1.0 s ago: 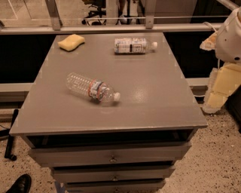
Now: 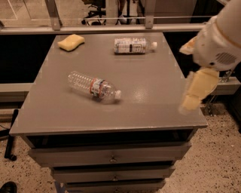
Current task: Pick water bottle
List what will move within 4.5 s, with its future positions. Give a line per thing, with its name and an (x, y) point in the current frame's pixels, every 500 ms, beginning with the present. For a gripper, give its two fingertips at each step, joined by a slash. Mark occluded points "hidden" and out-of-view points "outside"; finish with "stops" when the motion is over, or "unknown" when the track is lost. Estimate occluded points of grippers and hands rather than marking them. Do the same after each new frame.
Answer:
clear water bottle with red-edged label: (94, 87) (94, 87) (93, 89) (93, 89) (94, 89) (96, 89) (99, 89) (101, 86) (106, 78) (109, 73)
robot gripper: (185, 112)/(183, 108) (137, 109)/(135, 105) (105, 107)/(103, 103) (95, 105)/(95, 98) (93, 100)/(94, 93) (96, 95)/(97, 88) (99, 90)/(100, 83) (102, 87)/(103, 79) (107, 78)/(108, 71) (111, 72)/(113, 65)

